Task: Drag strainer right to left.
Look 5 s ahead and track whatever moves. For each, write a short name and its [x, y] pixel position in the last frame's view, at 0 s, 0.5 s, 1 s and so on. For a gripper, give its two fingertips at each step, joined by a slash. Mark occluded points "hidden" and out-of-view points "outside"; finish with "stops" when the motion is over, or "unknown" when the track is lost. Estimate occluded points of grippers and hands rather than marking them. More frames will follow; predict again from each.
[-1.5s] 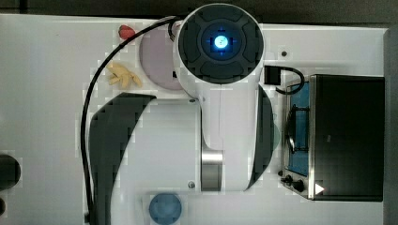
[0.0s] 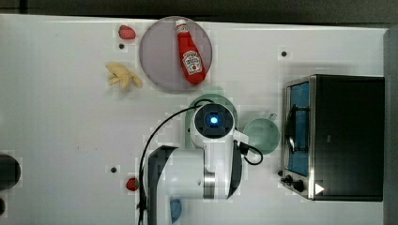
green oval strainer: [211, 133] [211, 133] [211, 133] [205, 131] [192, 127] [160, 135] [139, 134] [126, 128] [111, 124] [96, 129] [83, 132]
gripper: [215, 162]/[202, 136] [209, 143]/[204, 118] [200, 140]/[196, 115] [191, 146]/[189, 122] [172, 144]/[171, 119] [141, 152]/[141, 126] [121, 150]/[121, 125] [110, 142]/[112, 117] [92, 137]/[95, 113] [73, 145]/[75, 120] [68, 146]/[68, 122]

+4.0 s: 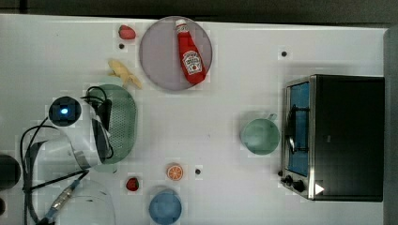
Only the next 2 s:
green oval strainer: [111, 124] [96, 129] [83, 132] stops
gripper: [92, 137]/[95, 113] [73, 145]/[75, 120] [68, 146]/[68, 122] [93, 137]/[89, 111] [144, 104]/[129, 70]

